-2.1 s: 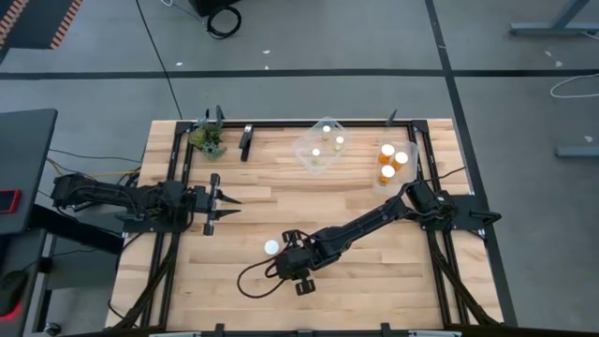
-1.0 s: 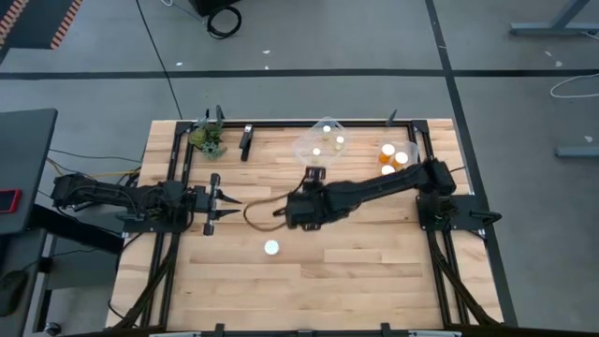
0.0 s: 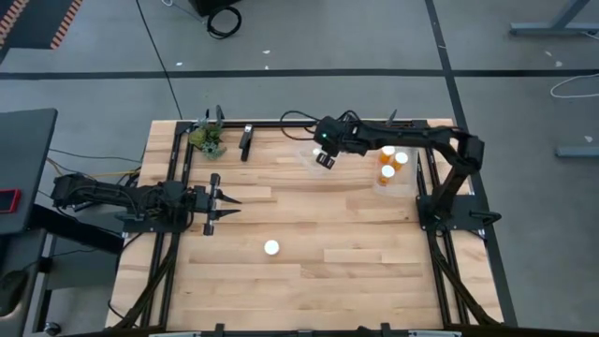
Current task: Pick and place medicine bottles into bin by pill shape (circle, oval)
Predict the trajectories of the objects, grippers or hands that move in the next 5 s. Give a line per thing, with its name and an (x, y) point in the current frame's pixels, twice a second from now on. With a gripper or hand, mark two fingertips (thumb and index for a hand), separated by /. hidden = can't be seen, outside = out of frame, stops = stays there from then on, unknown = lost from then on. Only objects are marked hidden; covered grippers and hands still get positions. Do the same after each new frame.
right gripper: (333, 147)/(329, 154) (335, 148)/(329, 157) (336, 150)/(329, 160) (334, 146)/(327, 158) (315, 160)/(311, 173) (296, 192)/(295, 206) (279, 221)/(281, 236) (271, 234)/(276, 249) (271, 238)/(275, 251) (271, 240)/(275, 252) (278, 234)/(281, 246)

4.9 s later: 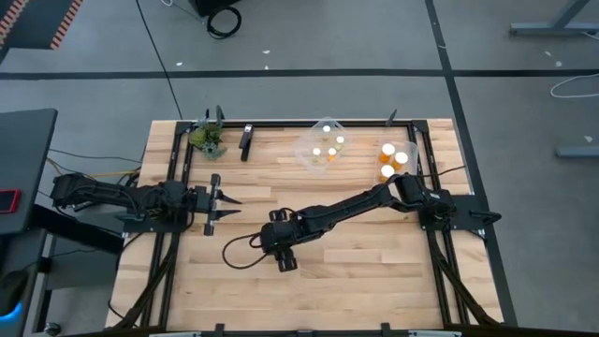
right gripper: (271, 238)/(275, 250) (302, 217)/(302, 228) (333, 195)/(329, 206) (355, 179)/(349, 189) (366, 169)/(360, 178) (376, 159)/(370, 168) (383, 156)/(377, 166) (385, 161)/(378, 171) stops

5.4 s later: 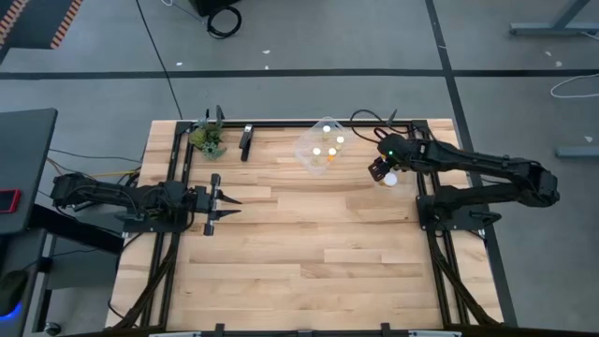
right gripper: (384, 158)/(373, 171) (361, 168)/(358, 181) (361, 177)/(360, 188) (362, 187)/(362, 196) stops

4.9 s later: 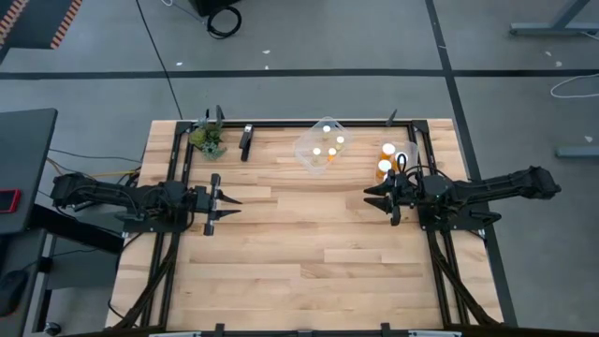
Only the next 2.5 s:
human hand: outside outside (0, 311)/(15, 291) (0, 307)/(11, 287) (0, 300)/(5, 281) (0, 300)/(5, 281)

